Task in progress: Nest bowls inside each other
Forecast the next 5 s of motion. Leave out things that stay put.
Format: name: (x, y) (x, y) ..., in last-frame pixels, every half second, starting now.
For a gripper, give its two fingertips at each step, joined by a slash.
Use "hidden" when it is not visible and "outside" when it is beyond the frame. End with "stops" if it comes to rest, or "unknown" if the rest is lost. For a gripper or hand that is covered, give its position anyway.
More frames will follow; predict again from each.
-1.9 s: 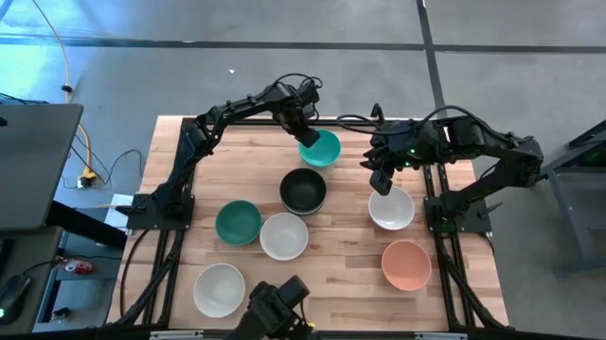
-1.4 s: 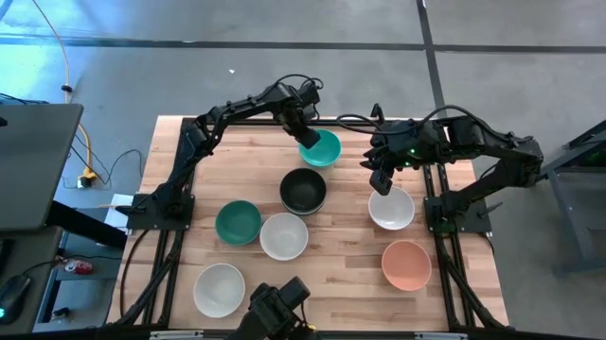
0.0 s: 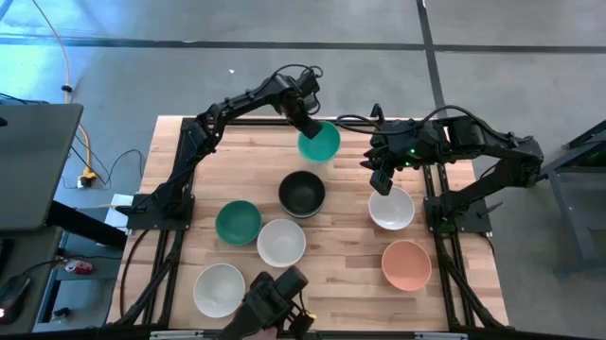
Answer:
teal bowl: (319, 142) (304, 141) (299, 145) (302, 164) (304, 180) (302, 186) (300, 193) (303, 195) stops
robot's left gripper: (305, 128)/(305, 128) (292, 126)/(292, 126) (289, 130)/(289, 130) (296, 144)/(296, 144) (295, 161)/(295, 161) (292, 164)/(292, 164) (294, 170)/(294, 170) (296, 171)/(296, 171) (299, 176)/(299, 176) (302, 164)/(304, 173) (275, 159)/(275, 172)
robot's right gripper: (361, 164)/(364, 156) (361, 163)/(364, 155) (361, 163)/(363, 155) (361, 163)/(364, 155) (361, 163)/(363, 156) (361, 163)/(363, 156) (361, 164)/(363, 156) (361, 169)/(363, 162) (361, 173)/(363, 165) (361, 174)/(364, 167) (365, 176)/(367, 168)

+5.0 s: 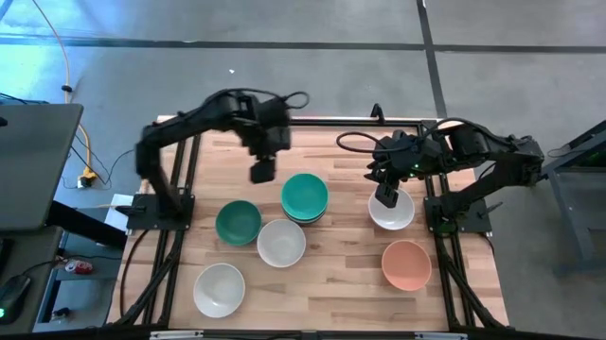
dark green bowl: (239, 223) (239, 223) (239, 223) (239, 223) (237, 222) (240, 202) (264, 182) (294, 193) (298, 196) (302, 199) (304, 201)
robot's left gripper: (275, 159)/(275, 172) (233, 184)/(233, 195) (237, 194)/(238, 204) (236, 198)/(236, 206) (235, 201)/(235, 201) (237, 182)/(237, 182) (261, 161)/(261, 161) (292, 170)/(292, 170) (302, 171)/(302, 171) (302, 177)/(302, 177) (306, 174)/(306, 177)

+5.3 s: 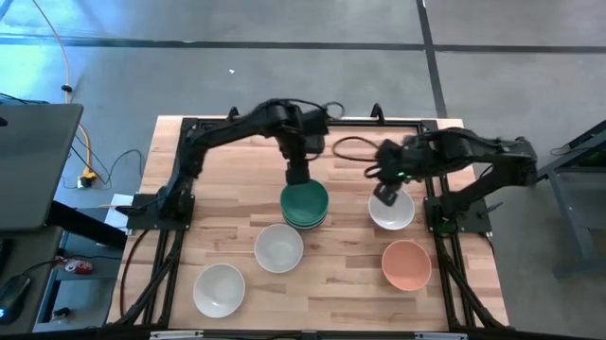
robot's left gripper: (302, 162)/(302, 169) (287, 132)/(288, 140) (277, 126)/(279, 134) (276, 128)/(278, 136) (276, 128)/(277, 136) (276, 129)/(278, 137) (277, 134)/(278, 142) stops
robot's right gripper: (378, 178)/(382, 171) (414, 193)/(417, 191) (415, 205)/(419, 203) (411, 203)/(415, 201) (404, 195)/(407, 193) (402, 196)/(404, 194) (401, 195)/(404, 192) (398, 189)/(401, 187) (398, 190)/(403, 185) (398, 191)/(402, 186) (397, 194)/(401, 189)

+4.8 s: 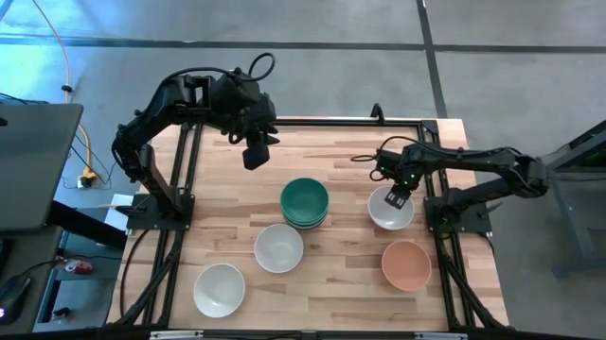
white bowl: (391, 208) (389, 206) (386, 205) (384, 190) (365, 164) (330, 171) (321, 180) (312, 189) (303, 197) stops
robot's left gripper: (277, 133)/(278, 141) (276, 136)/(278, 144) (276, 136)/(277, 144) (272, 139)/(273, 147) (251, 132)/(252, 141) (220, 138)/(222, 146) (202, 146)/(204, 153) (193, 147)/(195, 155) (188, 147)/(190, 154) stops
robot's right gripper: (399, 194)/(402, 189) (398, 194)/(400, 190) (399, 193)/(399, 193) (396, 173)/(396, 173) (380, 150)/(380, 150) (345, 156)/(345, 156) (322, 169)/(322, 169) (319, 178)/(319, 178) stops

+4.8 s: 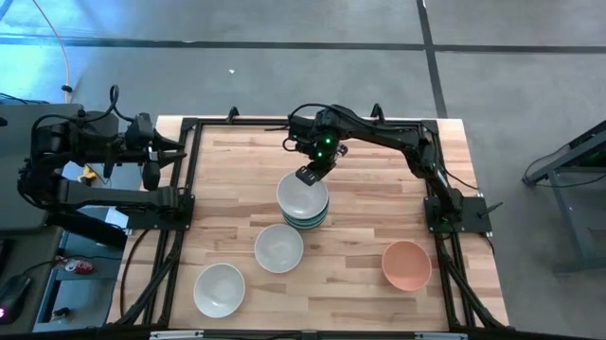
white bowl: (303, 195) (308, 203) (310, 207) (306, 202) stops
robot's left gripper: (186, 147)/(188, 154) (186, 147)/(188, 154) (187, 147)/(188, 154) (187, 147)/(188, 154) (187, 147)/(188, 154) (199, 162)/(200, 169) (237, 192)/(237, 197) (255, 219)/(256, 224) (261, 233)/(262, 238) stops
robot's right gripper: (318, 181)/(318, 181) (318, 182)/(318, 182) (325, 192)/(325, 192) (320, 186)/(320, 186) (318, 189)/(323, 183) (319, 190)/(323, 184) (329, 166)/(333, 159) (346, 142)/(350, 133) (359, 131)/(364, 122) (377, 122)/(382, 113) (381, 120)/(386, 111)

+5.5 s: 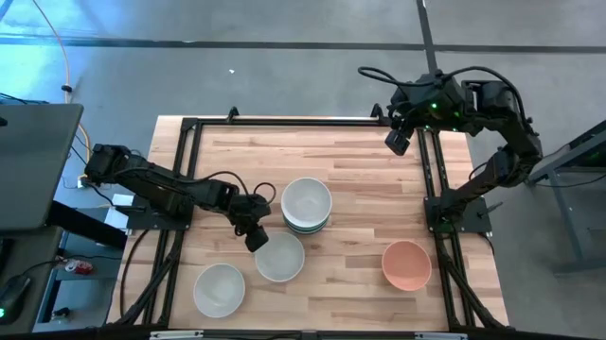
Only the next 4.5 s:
light grey bowl: (279, 257) (278, 258) (273, 258) (269, 243) (269, 215) (277, 196) (299, 192) (304, 194) (306, 197) (307, 200)
robot's left gripper: (263, 237)/(265, 241) (265, 241)/(267, 245) (266, 242)/(266, 243) (259, 230)/(259, 230) (258, 194)/(258, 194) (272, 172)/(272, 172) (296, 169)/(296, 169) (302, 175)/(302, 175) (305, 179)/(305, 179) (304, 178)/(305, 182)

